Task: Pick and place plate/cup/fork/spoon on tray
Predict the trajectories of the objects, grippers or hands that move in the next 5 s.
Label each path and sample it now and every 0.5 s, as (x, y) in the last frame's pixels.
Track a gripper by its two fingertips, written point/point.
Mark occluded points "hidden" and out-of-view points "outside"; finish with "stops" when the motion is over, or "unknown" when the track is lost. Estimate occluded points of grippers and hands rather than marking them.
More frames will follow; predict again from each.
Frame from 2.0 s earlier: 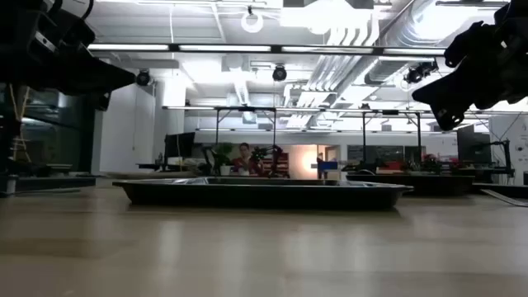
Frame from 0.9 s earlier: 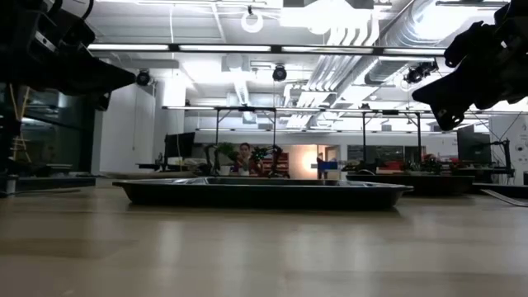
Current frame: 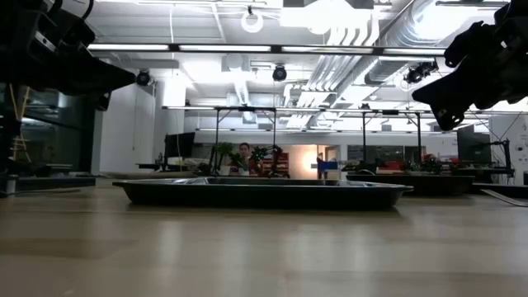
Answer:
robot's left gripper: (135, 80)/(135, 80) (135, 80)/(135, 80) (135, 80)/(135, 80) (135, 80)/(135, 80) (135, 80)/(135, 80) (135, 80)/(135, 80) (135, 80)/(135, 80) (135, 80)/(135, 80) (135, 80)/(135, 80) (171, 61)/(170, 55) (204, 86)/(204, 79)

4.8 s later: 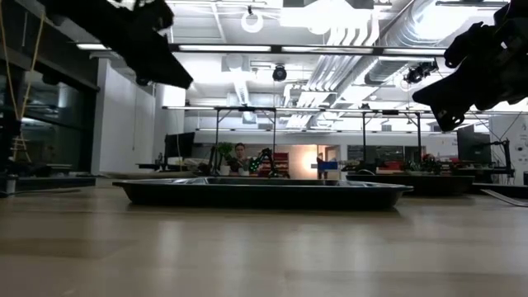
dark round plate: (410, 184) (410, 184) (410, 184) (410, 184) (410, 184) (410, 184) (415, 171) (306, 127) (288, 151) (269, 176) (266, 181)
robot's left gripper: (191, 87)/(193, 83) (209, 68)/(210, 59) (201, 58)/(202, 47) (201, 62)/(201, 50) (201, 61)/(200, 48) (201, 58)/(200, 45) (200, 54)/(199, 40) outside outside outside outside
robot's right gripper: (412, 100)/(412, 100) (401, 57)/(401, 57) (373, 47)/(374, 50) (387, 141)/(398, 144) (384, 173)/(394, 172) (394, 191)/(403, 186) (387, 164)/(387, 164) (290, 119)/(290, 119) (266, 181)/(266, 181) (265, 187)/(265, 184) (255, 167)/(257, 159)

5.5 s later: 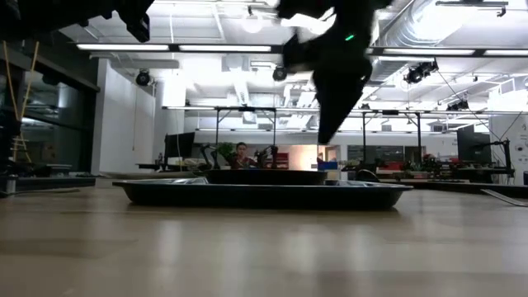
robot's left gripper: outside outside (171, 2)/outside (171, 4)/outside outside outside outside outside outside outside outside
robot's right gripper: (321, 141)/(322, 142) (282, 2)/(289, 24) (282, 1)/(289, 22) (282, 0)/(289, 21) (282, 3)/(290, 22) stops

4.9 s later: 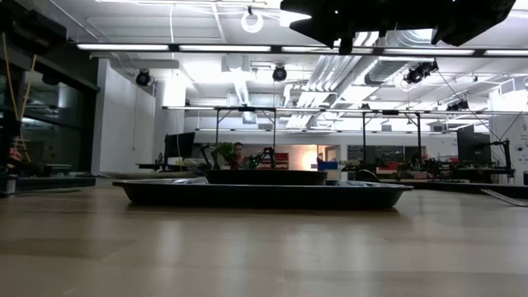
blue faceted cup: hidden (20, 46) (105, 79) (174, 108) (176, 125) (177, 132) stops
robot's left gripper: outside outside (169, 70)/(169, 70) (195, 103)/(194, 103) (194, 120)/(193, 119) (195, 121)/(186, 117) (196, 114)/(183, 107) (171, 70)/(157, 58) outside (187, 7)/outside (186, 12)/outside
robot's right gripper: (282, 6)/(289, 25) (282, 5)/(290, 23) (283, 7)/(292, 24) (283, 7)/(292, 24) (283, 6)/(292, 23) (283, 6)/(292, 23) (283, 6)/(292, 23) (283, 6)/(292, 23) (283, 6)/(292, 23) (283, 6)/(292, 23) (318, 62)/(331, 75)

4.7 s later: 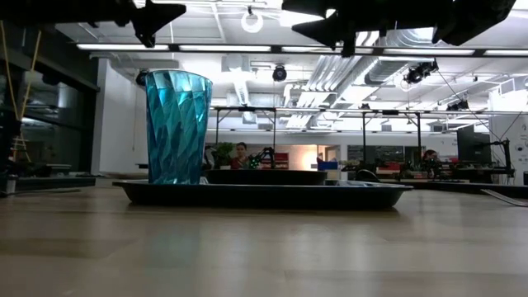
fork with wooden handle: (516, 201) (516, 201) (516, 201) (516, 201) (513, 198) (492, 192) (403, 174) (317, 164) (273, 180) hidden hidden
robot's right gripper: (283, 8)/(292, 27) (393, 77)/(408, 85) outside outside outside outside (432, 128)/(432, 128) (338, 168)/(337, 167) (295, 188)/(295, 187) (287, 188)/(286, 185) (288, 188)/(287, 185)

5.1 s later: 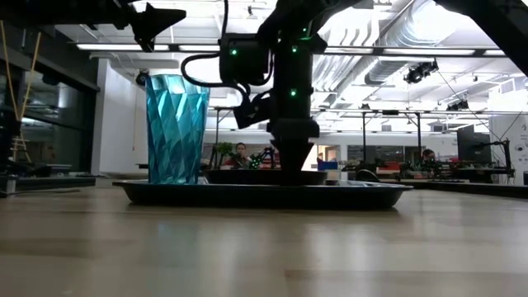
robot's left gripper: (186, 13)/outside (186, 15)/outside (186, 16)/outside (185, 19)/outside (178, 68)/(182, 53) (78, 143)/(95, 141) (48, 178)/(63, 182) (43, 195)/(58, 200) (66, 193)/(77, 193) (36, 193)/(44, 196) (28, 196)/(35, 199)
robot's right gripper: (289, 186)/(288, 182) (298, 171)/(297, 169) (313, 130)/(315, 132) (293, 12)/(297, 23) (290, 25)/(295, 34) stops

